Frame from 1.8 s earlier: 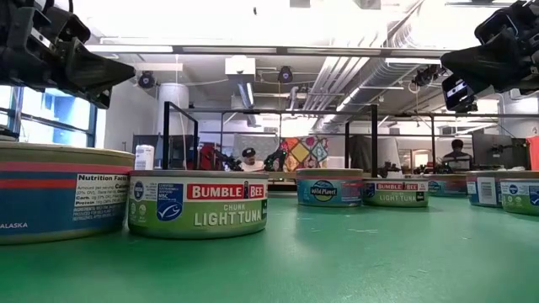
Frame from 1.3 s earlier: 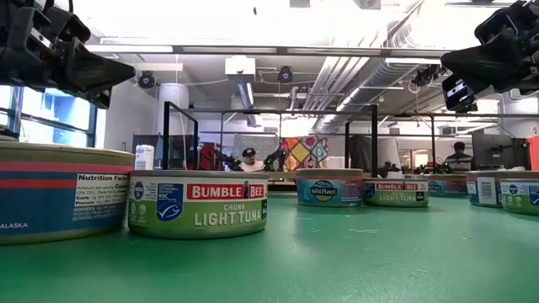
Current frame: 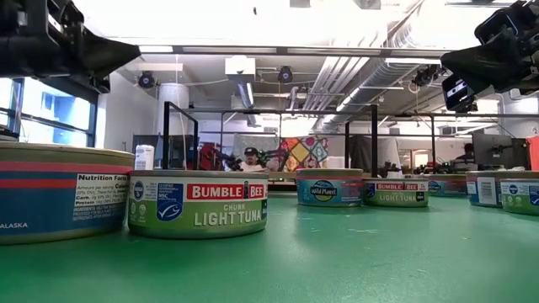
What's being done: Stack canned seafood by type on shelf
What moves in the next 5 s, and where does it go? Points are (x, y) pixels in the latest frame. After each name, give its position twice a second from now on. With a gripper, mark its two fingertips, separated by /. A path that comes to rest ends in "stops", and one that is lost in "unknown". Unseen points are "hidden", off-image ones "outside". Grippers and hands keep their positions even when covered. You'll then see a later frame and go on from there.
blue Wild Planet can: (329, 188) (329, 188) (329, 188) (329, 188) (329, 188) (325, 185) (319, 180) (296, 173) stops
robot's left gripper: (141, 53)/(141, 53) (178, 61)/(178, 61) (244, 80)/(246, 74) (309, 142)/(310, 135) (311, 168)/(311, 168) (297, 181)/(297, 181) (287, 189)/(287, 189) (257, 213)/(257, 213) (231, 167)/(231, 167) (286, 101)/(297, 101) (287, 147)/(316, 144)
robot's right gripper: (443, 61)/(443, 61) (443, 61)/(443, 61) (443, 61)/(443, 61) (443, 61)/(443, 61) (443, 61)/(443, 61) (443, 61)/(443, 61) (436, 64)/(436, 64) (424, 84)/(424, 84) (418, 78)/(418, 78) stops

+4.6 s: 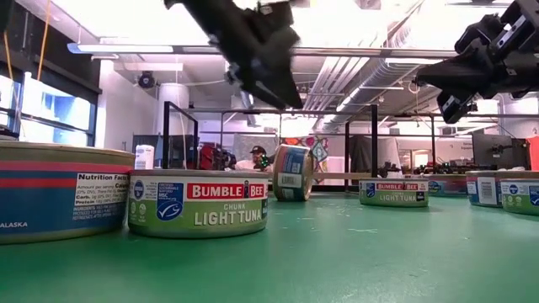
blue Wild Planet can: (293, 173) (290, 173) (273, 167) (257, 142) (241, 117) (222, 128) (211, 151) (211, 155) (212, 161) stops
robot's left gripper: (283, 112)/(299, 112) (282, 155)/(311, 153) (261, 161)/(290, 161) (267, 160)/(280, 161) (237, 102)/(242, 108) (211, 122)/(215, 132) (207, 143)/(211, 152) (208, 147)/(214, 158) (209, 155)/(217, 166) stops

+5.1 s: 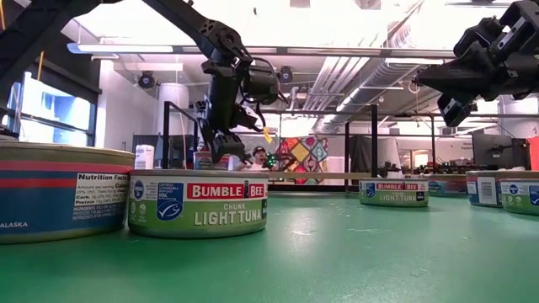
green Bumble Bee tuna can: (394, 192) (394, 192) (394, 192) (388, 192) (373, 192) (358, 192) (342, 192) (324, 191) (305, 191) (287, 191) (269, 190)
robot's left gripper: (209, 149)/(214, 162) (209, 144)/(214, 157) (228, 106)/(239, 116) (258, 108)/(267, 111) (256, 113)/(266, 115) (247, 97)/(257, 98) (251, 100)/(261, 97) (254, 95)/(264, 92) (264, 124)/(273, 118) (278, 158)/(284, 156) (241, 118)/(246, 116)
robot's right gripper: (418, 79)/(418, 79) (415, 81)/(415, 81) (415, 86)/(415, 86) (411, 103)/(410, 104) (376, 162)/(375, 162) (275, 158)/(276, 158) (378, 155)/(377, 155) (331, 170)/(331, 171) (343, 136)/(343, 136) (358, 175)/(359, 176) (297, 165)/(297, 167)

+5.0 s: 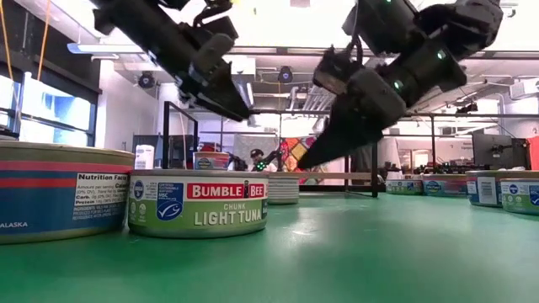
green Bumble Bee tuna can: (269, 190) (269, 190) (269, 191) (277, 189) (292, 169) (297, 176) (296, 185) (286, 193) (263, 193) (253, 193) (252, 193)
robot's left gripper: (241, 118)/(246, 116) (229, 113)/(234, 112) (229, 112)/(235, 112) (229, 113)/(235, 112) (230, 113)/(236, 111) (231, 114)/(237, 112) (262, 154)/(264, 152) (266, 180)/(267, 180) (250, 182)/(250, 182) (242, 173)/(242, 173) (231, 182)/(231, 182)
robot's right gripper: (297, 165)/(297, 167) (289, 171)/(290, 171) (300, 193)/(300, 193) (312, 200)/(312, 200) (331, 214)/(331, 214) (338, 202)/(338, 202) (325, 184)/(328, 184) (337, 191)/(340, 190) (341, 160)/(345, 161) stops

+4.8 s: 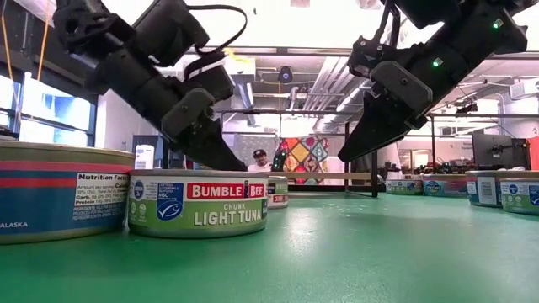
green Bumble Bee tuna can: (253, 193) (249, 192) (245, 192) (243, 192) (242, 192) hidden hidden hidden hidden hidden (231, 183)
robot's left gripper: (240, 182)/(240, 182) (234, 174)/(234, 174) (228, 171)/(228, 171) (219, 181)/(219, 181) (208, 190)/(208, 190) (205, 191)/(205, 191) (205, 191)/(205, 191) (205, 190)/(205, 190) (183, 165)/(183, 165) (184, 201)/(184, 201) (206, 198)/(206, 198)
robot's right gripper: (340, 160)/(344, 161) (338, 158)/(342, 159) (338, 158)/(342, 159) (338, 158)/(342, 159) (338, 158)/(342, 159) (325, 158)/(328, 158) (265, 191)/(268, 189) (223, 200)/(228, 198) (228, 206)/(234, 206) (228, 201)/(234, 203) (240, 177)/(248, 181)

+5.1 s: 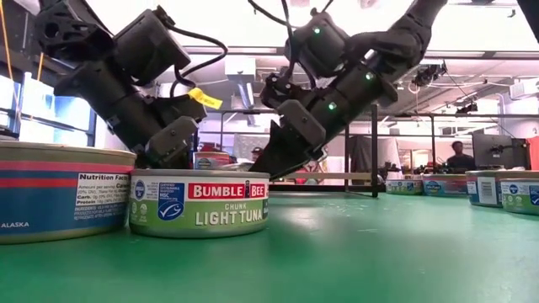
green Bumble Bee tuna can: (231, 183) (228, 180) (231, 171) (247, 170) (253, 171) (248, 171) (251, 169) (297, 139) (307, 157) (310, 168) (311, 171)
robot's left gripper: (207, 198)/(207, 198) (204, 199)/(204, 199) (192, 206)/(192, 206) (205, 200)/(205, 200) (203, 200)/(203, 200) (203, 200)/(203, 200) (177, 180)/(177, 180) (170, 155)/(170, 155) (176, 151)/(176, 151) (177, 150)/(177, 150) (182, 147)/(182, 147)
robot's right gripper: (240, 178)/(249, 180) (242, 173)/(251, 176) (214, 136)/(230, 148) (209, 133)/(224, 144) (263, 122)/(258, 122) (241, 155)/(234, 152) (244, 153)/(243, 152) (289, 136)/(291, 129) (297, 157)/(299, 149) (296, 170)/(299, 157) (300, 144)/(304, 141)

